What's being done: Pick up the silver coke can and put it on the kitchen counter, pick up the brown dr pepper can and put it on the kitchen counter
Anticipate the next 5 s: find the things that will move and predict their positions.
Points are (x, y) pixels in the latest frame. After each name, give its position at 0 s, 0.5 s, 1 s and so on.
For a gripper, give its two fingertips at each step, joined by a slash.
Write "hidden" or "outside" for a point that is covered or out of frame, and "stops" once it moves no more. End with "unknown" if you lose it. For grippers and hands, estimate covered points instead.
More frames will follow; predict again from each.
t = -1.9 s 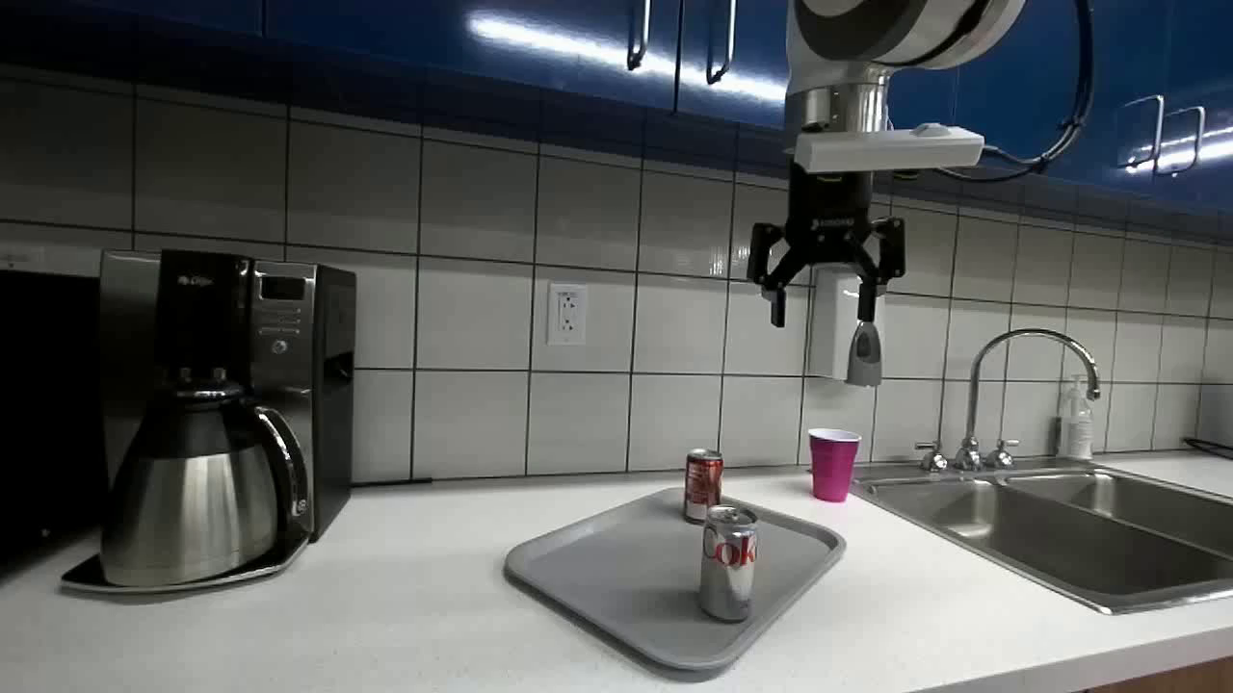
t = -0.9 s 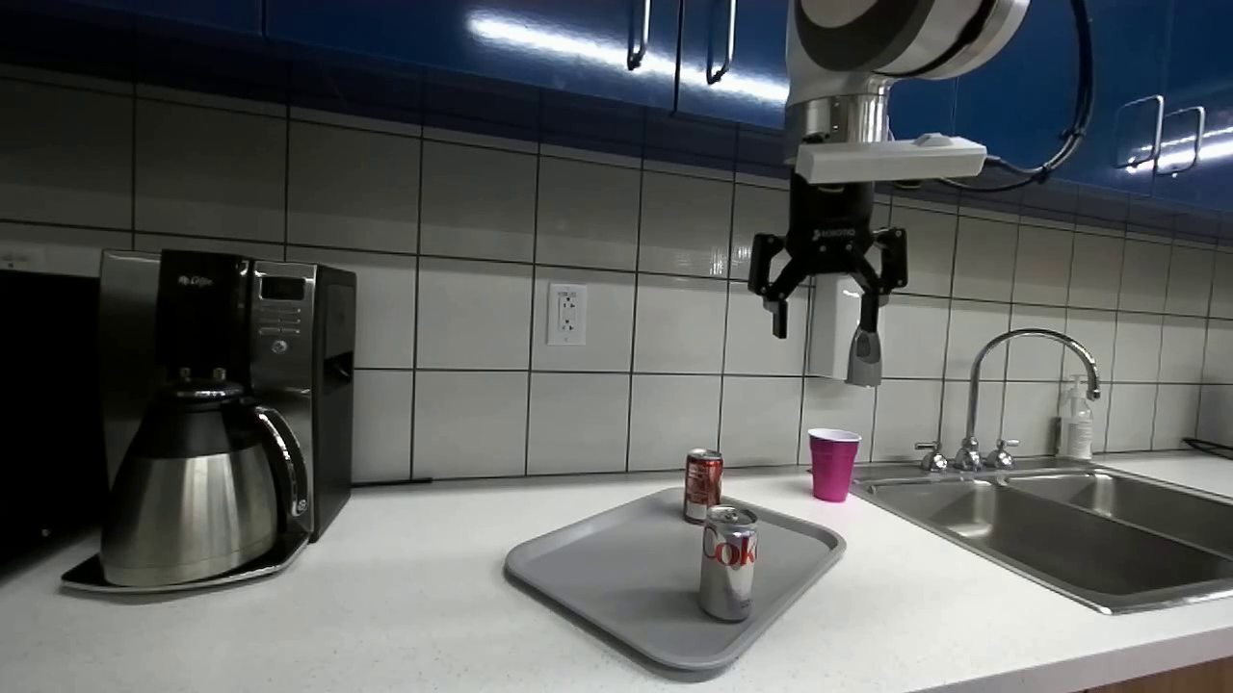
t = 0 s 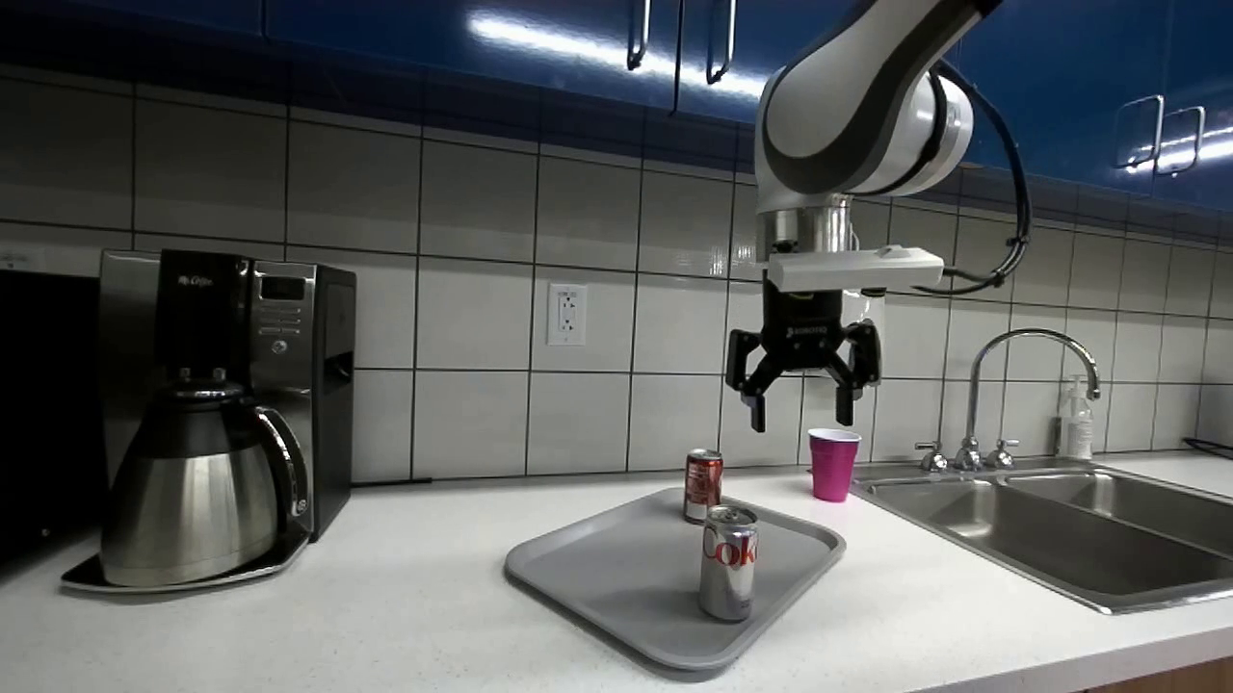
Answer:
gripper: (840, 421)/(763, 429) (807, 450)/(733, 457) (781, 473)/(709, 482) (769, 496)/(699, 508) (747, 501)/(678, 511) (755, 504)/(688, 517) (762, 513)/(695, 526) (766, 526)/(698, 539) (770, 533)/(702, 545) (774, 545)/(705, 558) (774, 549)/(705, 562)

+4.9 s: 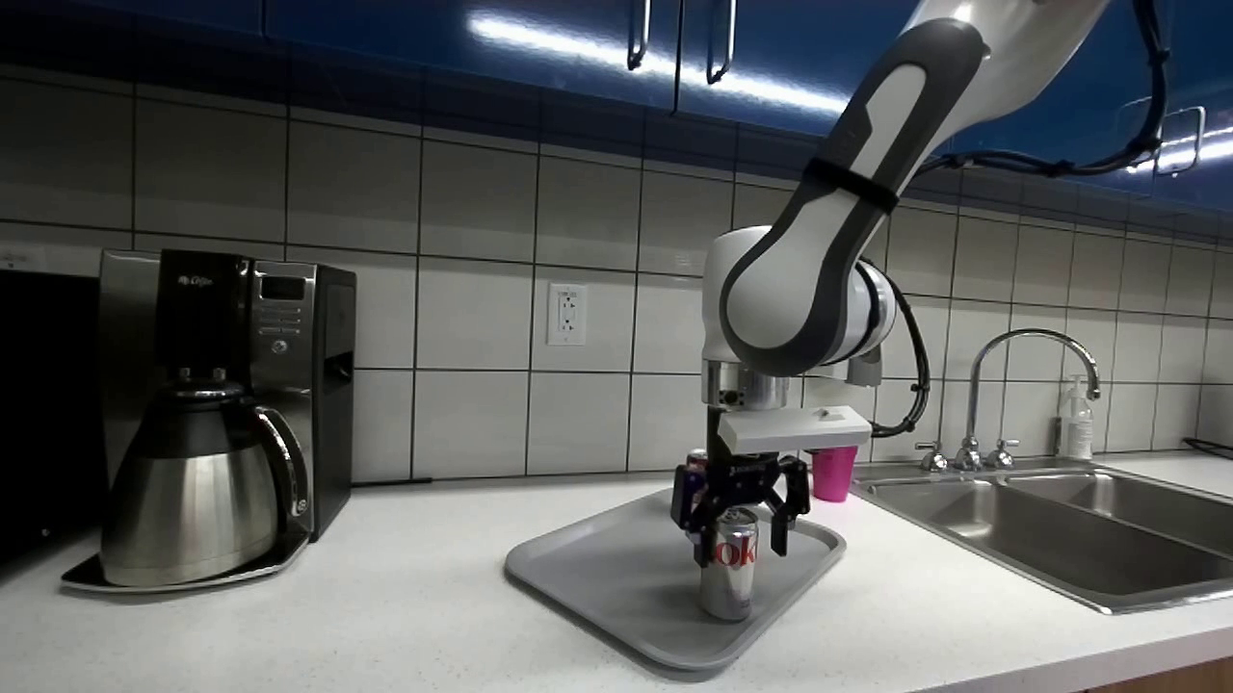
silver Diet Coke can: (728, 564) (728, 564) (728, 563) (729, 560) (749, 532) (800, 529) (846, 540) (864, 550) (864, 558) (857, 567) (853, 576)
gripper: (774, 550)/(706, 563) (768, 545)/(700, 557) (756, 553)/(703, 563) (751, 553)/(706, 561) (767, 522)/(722, 529) (823, 518)/(776, 526) (874, 536)/(825, 544) (886, 540)/(835, 547) (889, 552)/(838, 559) (882, 559)/(831, 565) (877, 567)/(827, 572)

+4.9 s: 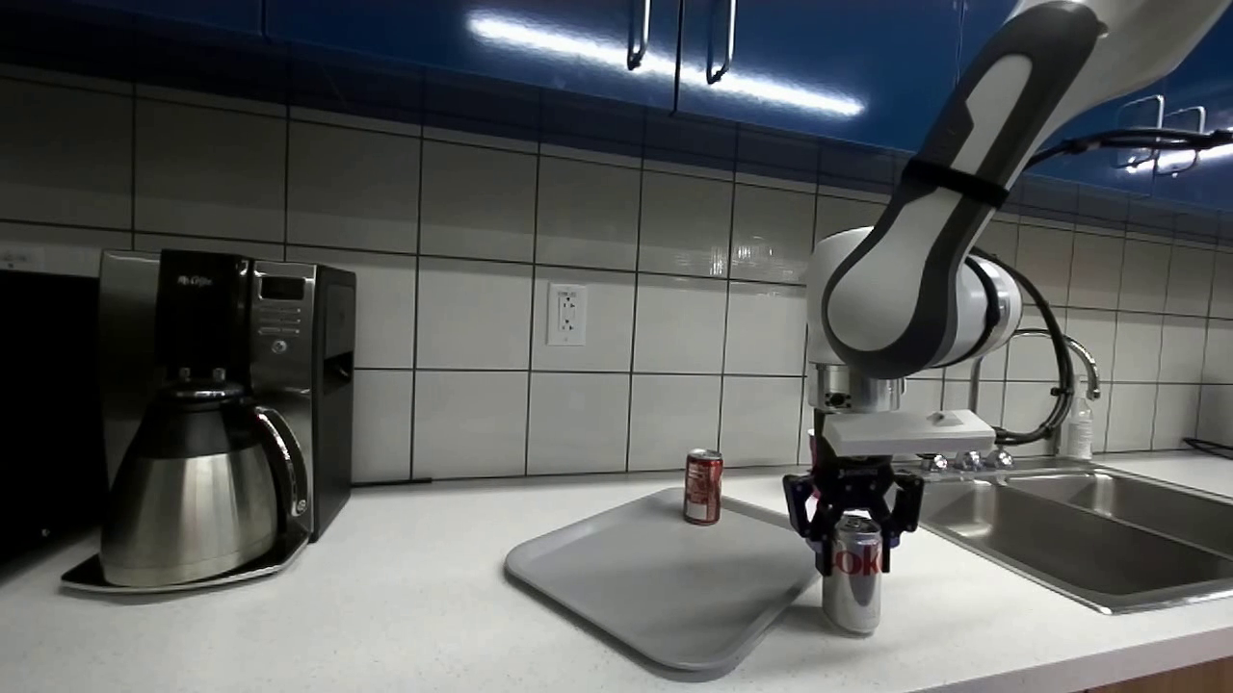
gripper: (877, 566)/(827, 571) (888, 561)/(817, 567) (876, 514)/(803, 518) (882, 494)/(809, 497) (871, 468)/(804, 472) (872, 470)/(804, 474) (872, 470)/(805, 473) (850, 460)/(790, 461) (799, 458)/(745, 457) (762, 459)/(711, 458) (742, 459)/(692, 458)

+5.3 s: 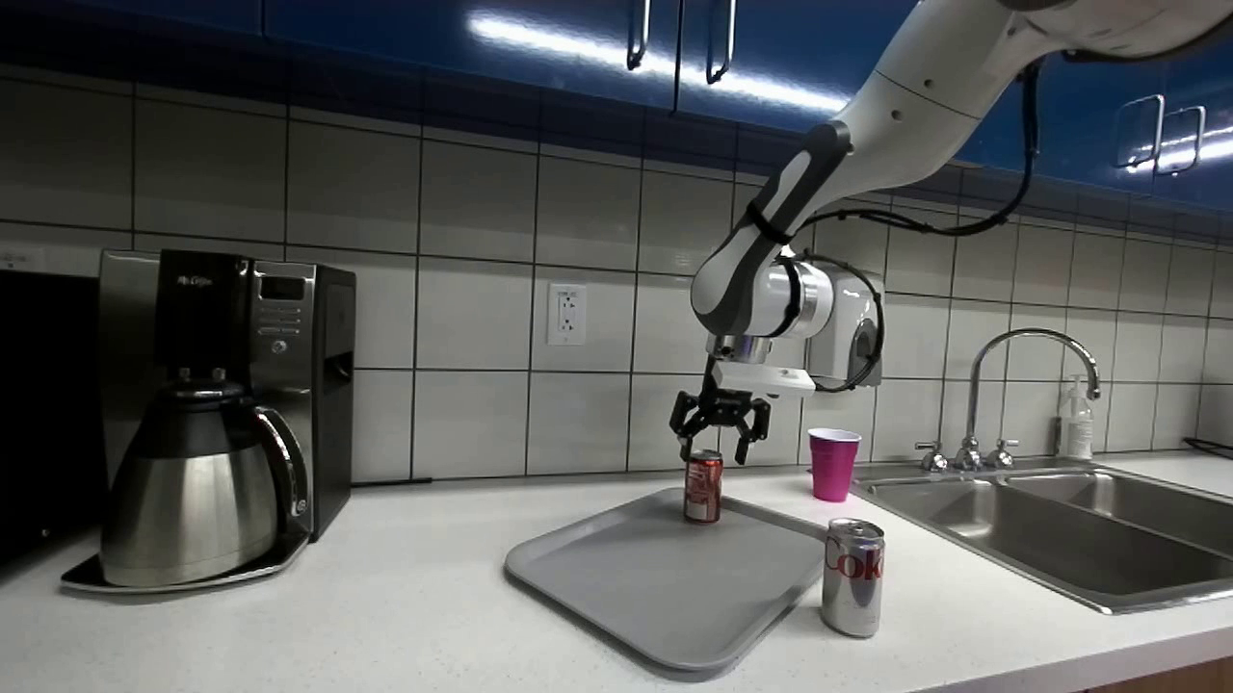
brown Dr Pepper can: (703, 487) (703, 487) (703, 487) (703, 487) (703, 487) (704, 484) (717, 473) (741, 472) (767, 473) (792, 474) (795, 480)
gripper: (737, 461)/(687, 461) (730, 470)/(682, 470) (725, 474)/(676, 475) (727, 477)/(679, 481) (724, 479)/(684, 484) (720, 482)/(689, 486) (731, 472)/(700, 475) (765, 463)/(735, 465) (790, 463)/(759, 465) (809, 470)/(777, 473) (813, 479)/(782, 482)

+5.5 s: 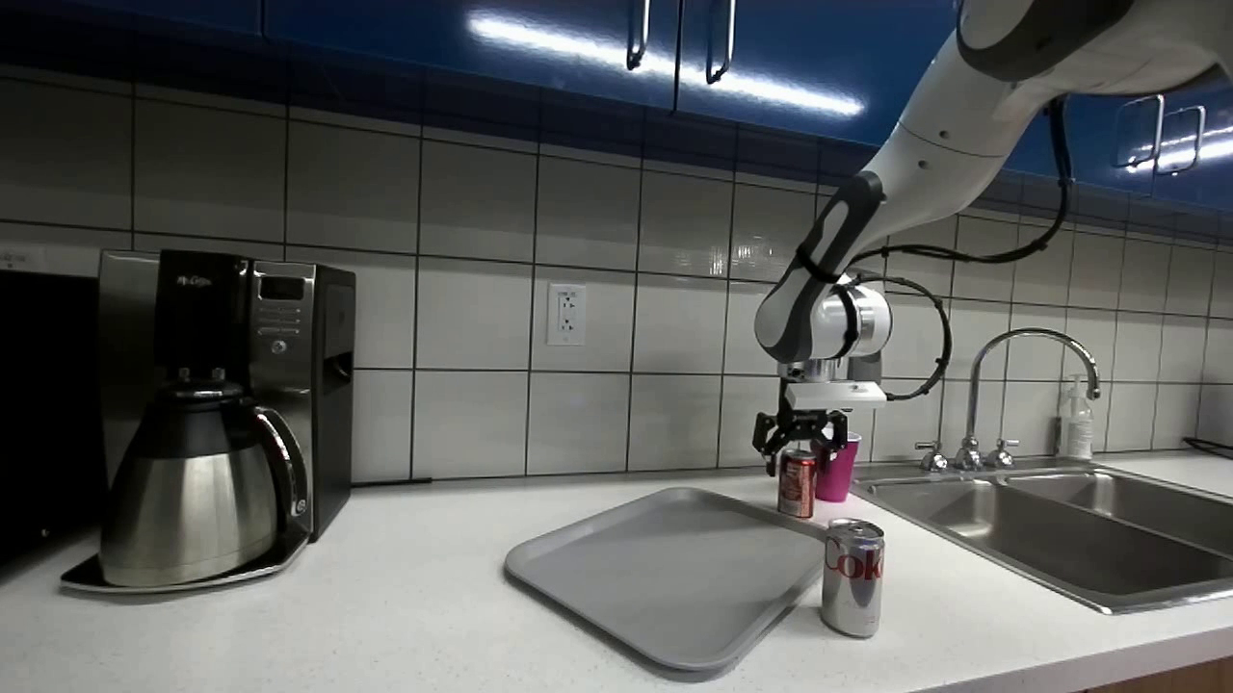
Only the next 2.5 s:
gripper: (821, 471)/(774, 475) (826, 458)/(778, 462) (836, 449)/(788, 453) (848, 443)/(797, 446) (871, 440)/(819, 445) (902, 429)/(848, 434)

